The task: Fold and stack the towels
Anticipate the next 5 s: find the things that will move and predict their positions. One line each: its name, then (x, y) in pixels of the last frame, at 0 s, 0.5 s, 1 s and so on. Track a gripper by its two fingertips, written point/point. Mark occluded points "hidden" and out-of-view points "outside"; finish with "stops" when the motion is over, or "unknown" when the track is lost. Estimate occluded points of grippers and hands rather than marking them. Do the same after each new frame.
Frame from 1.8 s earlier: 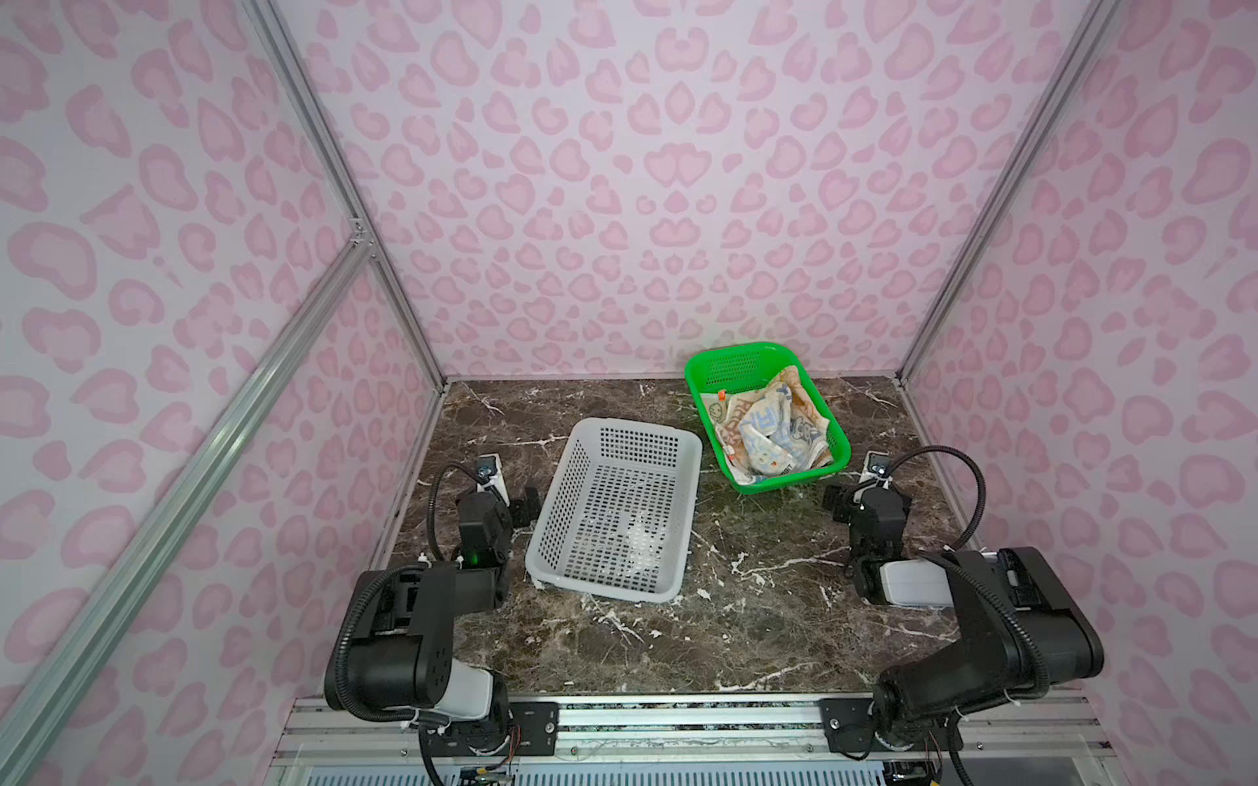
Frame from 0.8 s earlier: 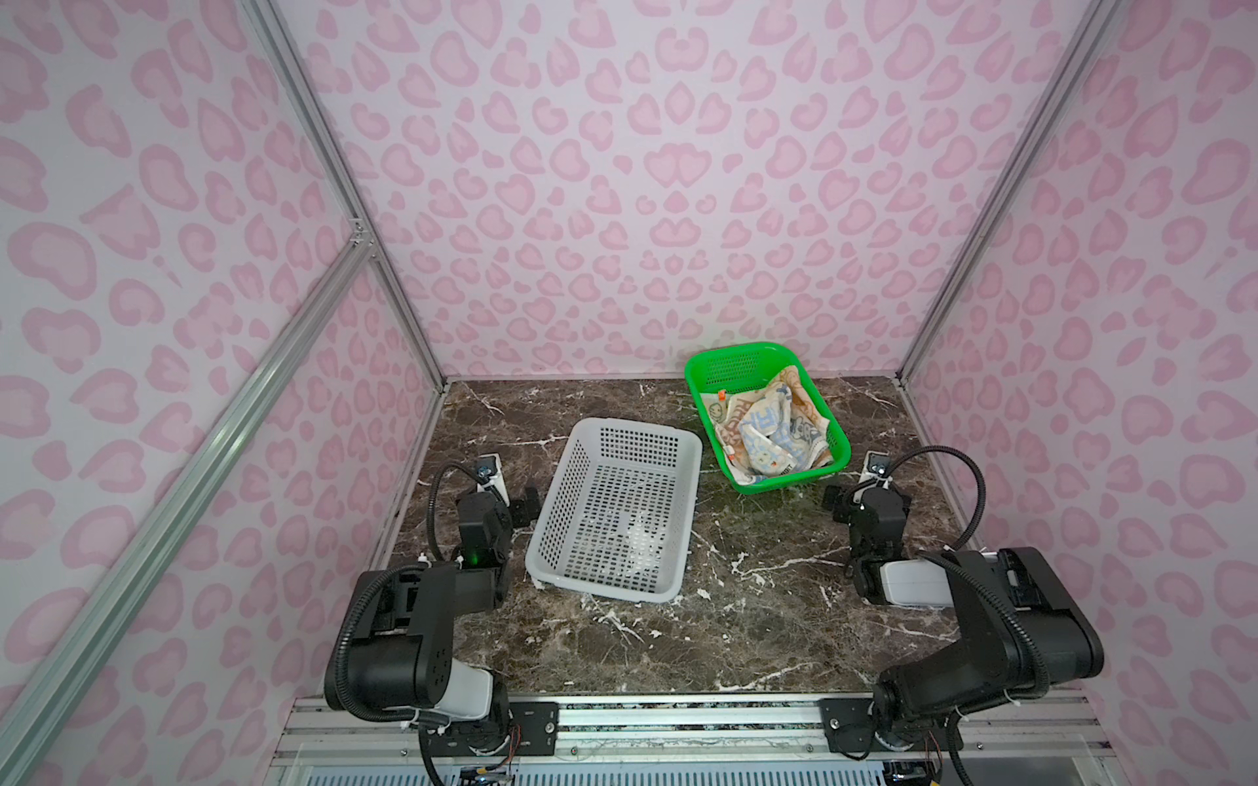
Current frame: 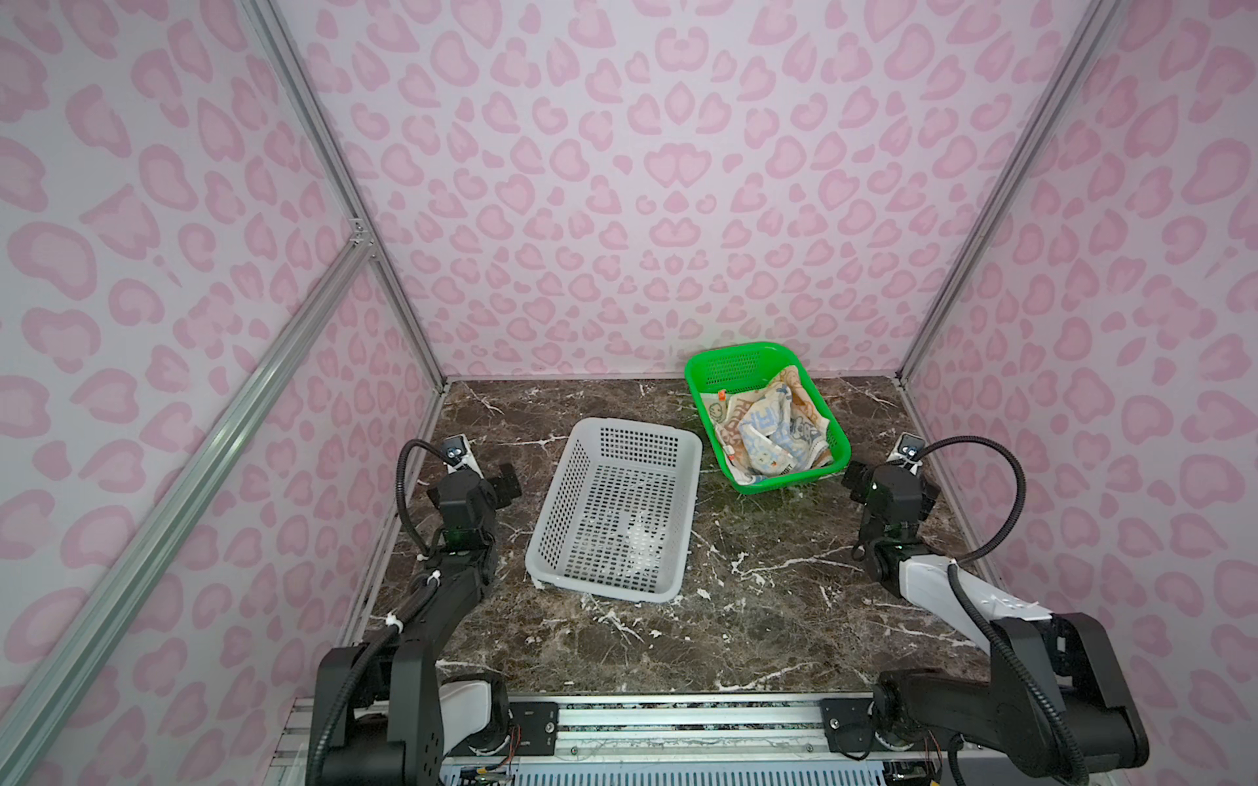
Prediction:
white perforated basket: (615, 509) (615, 509) (615, 509) (597, 510) (579, 489) (571, 460) (556, 454) (556, 454) (543, 456) (542, 447) (541, 439)
robot's left gripper: (452, 473)/(502, 459) (441, 472)/(493, 448) (506, 507)/(554, 489) (507, 529)/(554, 508) (499, 538)/(547, 513) (500, 539)/(543, 506) (557, 483)/(603, 463) (588, 477)/(631, 480) (594, 485)/(600, 487) (571, 492)/(576, 495) (549, 494)/(552, 499)
robot's right gripper: (864, 456)/(919, 475) (864, 451)/(917, 478) (688, 470)/(731, 474) (673, 509)/(690, 511) (626, 479)/(631, 480) (618, 460)/(625, 465) (673, 396)/(713, 420) (754, 434)/(802, 446) (751, 458)/(798, 467) (728, 465)/(775, 470) (720, 464)/(766, 469)

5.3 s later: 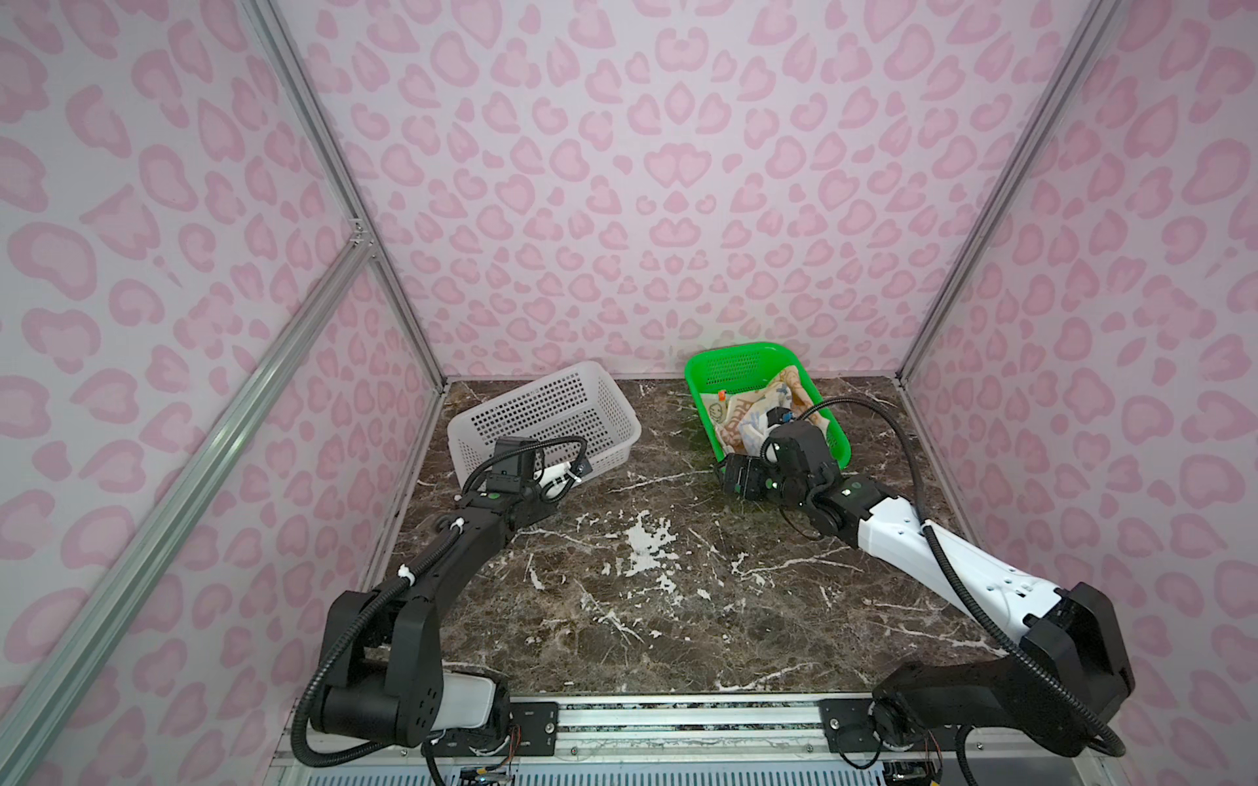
white perforated basket: (544, 428) (558, 431) (560, 432) (549, 432) (527, 432) (499, 422) stops
green plastic basket: (767, 417) (767, 417) (767, 417) (767, 417) (767, 417) (767, 417) (767, 417) (767, 417) (772, 419) (814, 434) (870, 449)
striped RABBIT towel: (773, 430) (773, 430) (773, 430) (773, 430) (773, 430) (773, 430) (773, 430) (773, 430) (778, 433) (816, 450) (869, 469)
orange patterned towel: (774, 419) (774, 419) (774, 419) (774, 419) (774, 419) (774, 419) (774, 419) (774, 419) (782, 421) (824, 439) (879, 458)
robot's left gripper: (541, 482)/(543, 486) (539, 453)/(553, 490) (529, 421)/(578, 445) (534, 456)/(586, 458) (502, 473)/(555, 459) (478, 498)/(527, 472) (488, 497)/(536, 473) (563, 469)/(612, 463) (591, 472)/(641, 468) (604, 477)/(653, 475) (637, 469)/(686, 470)
robot's right gripper: (716, 468)/(761, 473) (699, 456)/(743, 459) (648, 419)/(686, 415) (627, 433)/(644, 430) (606, 438)/(612, 439) (572, 434)/(577, 436) (563, 406)/(600, 417) (683, 387)/(723, 389) (705, 442)/(723, 438) (752, 454)/(758, 453) (819, 464)/(825, 462)

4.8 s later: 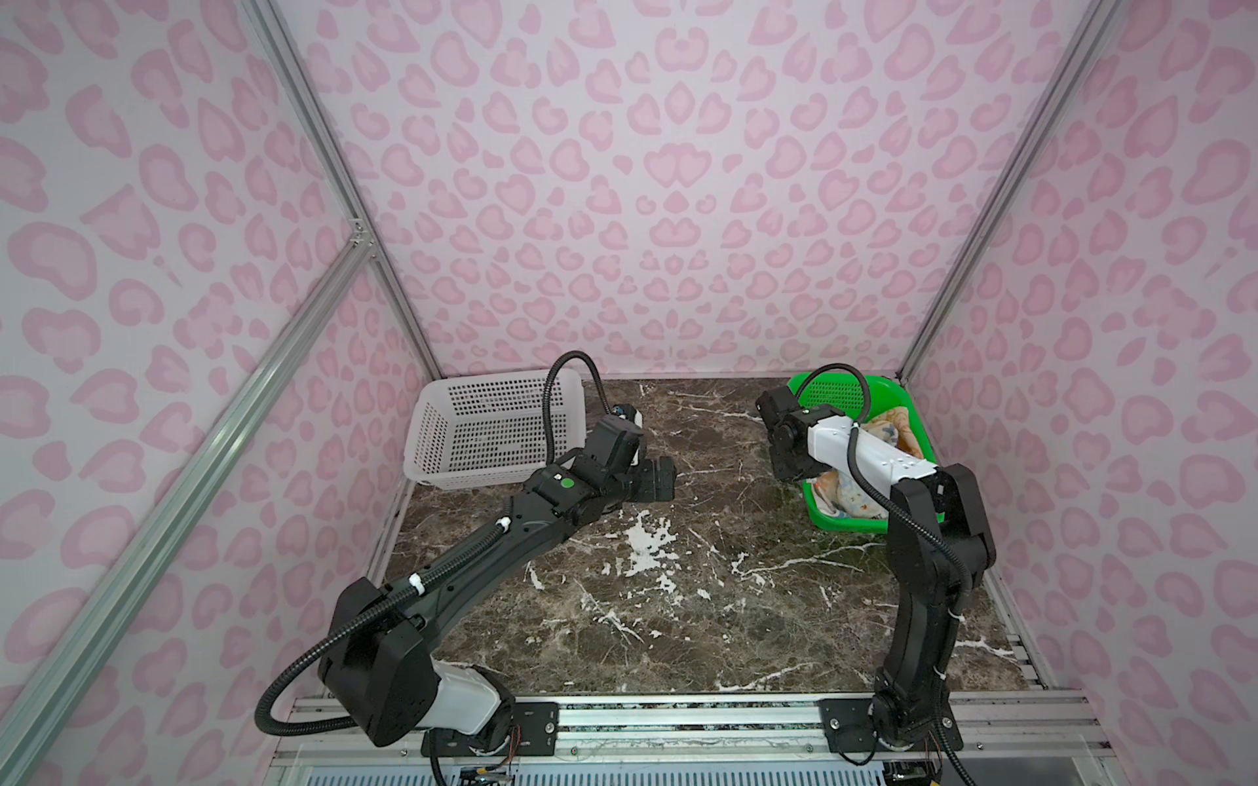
green plastic basket: (867, 452) (874, 445) (882, 439) stops
striped RABBIT towel: (865, 472) (875, 466) (885, 460) (889, 458) (889, 458) (882, 455) (852, 422) (806, 437) (758, 465) (732, 477) (728, 477)
orange patterned towel: (875, 460) (885, 455) (894, 450) stops
robot's left gripper: (625, 472)/(674, 472) (646, 466)/(695, 468) (651, 462)/(700, 465) (697, 455)/(746, 466) (698, 462)/(747, 474) (694, 453)/(743, 466) (642, 429)/(697, 437) (587, 435)/(644, 437) (597, 467)/(651, 468) (628, 483)/(678, 484) (642, 487)/(691, 490)
robot's right gripper: (801, 469)/(807, 468) (829, 460)/(835, 458) (827, 423)/(879, 421) (869, 467)/(910, 487) (869, 462)/(889, 471) (870, 429)/(872, 430) (841, 330)/(843, 330) (751, 379)/(752, 378) (744, 450)/(786, 453) (760, 499)/(796, 505) (782, 502)/(809, 507)

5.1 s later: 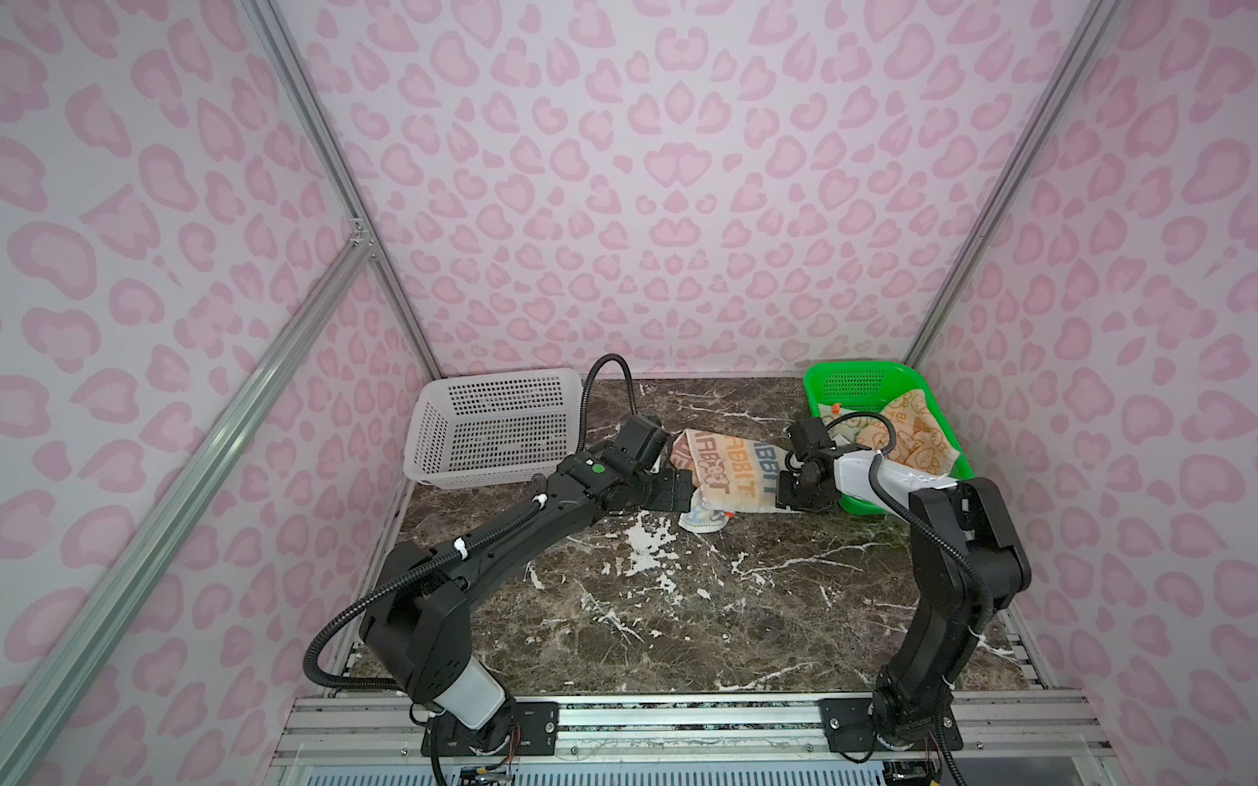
striped RABBIT towel: (727, 477) (682, 466) (686, 470) (682, 470) (688, 475) (696, 483) (696, 483) (696, 483) (698, 483) (687, 458) (696, 433)
robot's left gripper: (643, 489)/(691, 492) (626, 494)/(674, 495) (621, 495)/(670, 496) (616, 496)/(665, 497) (617, 502)/(662, 505) (641, 501)/(675, 503) (652, 497)/(675, 498) (661, 501)/(667, 501) (664, 485)/(666, 485) (639, 373)/(641, 372) (617, 345)/(619, 344)
robot's right gripper: (778, 502)/(804, 506) (712, 502)/(735, 502) (723, 514)/(753, 513) (723, 518)/(738, 516) (750, 523)/(752, 522) (756, 523)/(758, 522) (758, 524)/(760, 524) (758, 524)/(760, 524) (756, 504)/(758, 504) (759, 400)/(761, 400) (783, 359)/(785, 359)

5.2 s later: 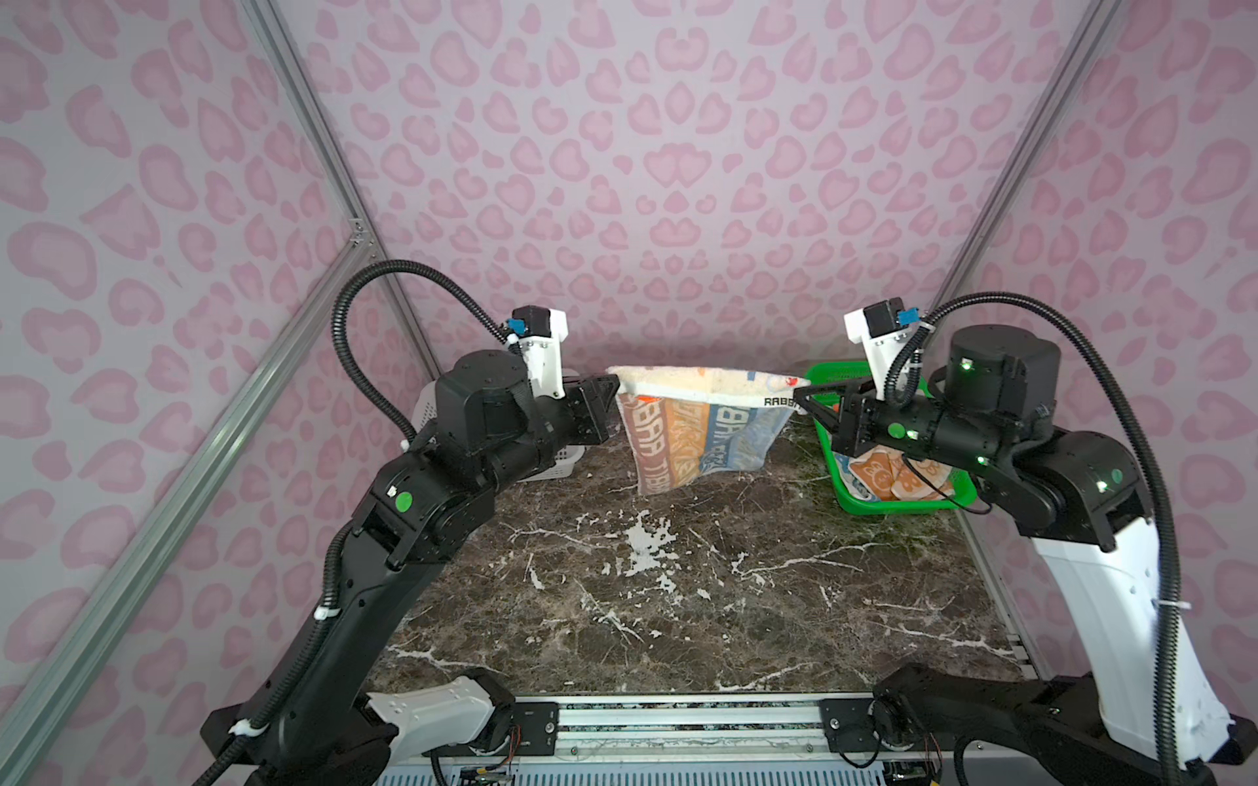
striped RABBIT towel: (700, 422) (703, 456) (698, 483) (697, 476) (697, 479) (697, 497) (696, 508) (695, 500) stops
robot's left gripper: (616, 379)/(618, 379) (617, 377)/(619, 376) (633, 388)/(634, 387) (632, 386)/(634, 386) (630, 401)/(631, 400) (631, 425)/(633, 424) (634, 524)/(636, 523) (634, 498)/(636, 497) (631, 487)/(633, 486) (632, 527)/(634, 526) (635, 528)/(636, 528)
robot's right gripper: (795, 391)/(797, 390) (784, 385)/(785, 385) (751, 398)/(752, 399) (743, 401)/(745, 402) (740, 409)/(741, 410) (747, 444)/(749, 444) (752, 544)/(754, 545) (743, 510)/(745, 511) (749, 498)/(750, 498) (751, 532)/(753, 532) (752, 532)/(754, 532)

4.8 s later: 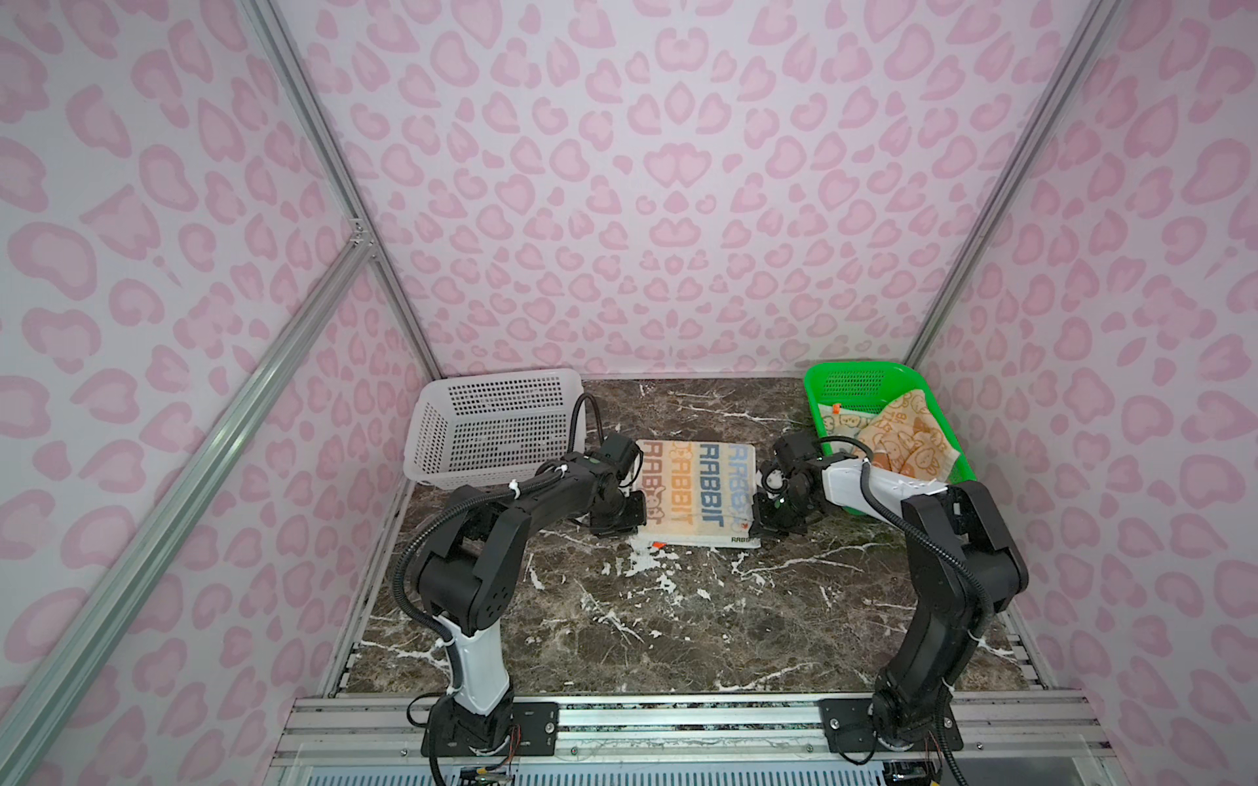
striped RABBIT towel: (696, 493) (696, 493) (698, 497) (698, 497) (699, 501) (701, 511) (702, 515) (702, 515) (705, 521) stops
robot's left gripper: (634, 531)/(635, 530) (636, 528)/(637, 528) (636, 539)/(639, 538) (628, 493)/(673, 484) (649, 511)/(688, 492) (642, 544)/(682, 526) (649, 491)/(689, 473) (670, 458)/(706, 437) (660, 493)/(696, 476) (648, 475)/(690, 462) (635, 482)/(677, 473)
robot's right gripper: (752, 534)/(753, 534) (754, 532)/(756, 532) (748, 539)/(758, 541) (733, 491)/(774, 499) (710, 487)/(743, 504) (712, 504)/(744, 517) (721, 468)/(755, 484) (718, 445)/(748, 466) (714, 447)/(745, 464) (726, 447)/(764, 453) (745, 467)/(766, 465)

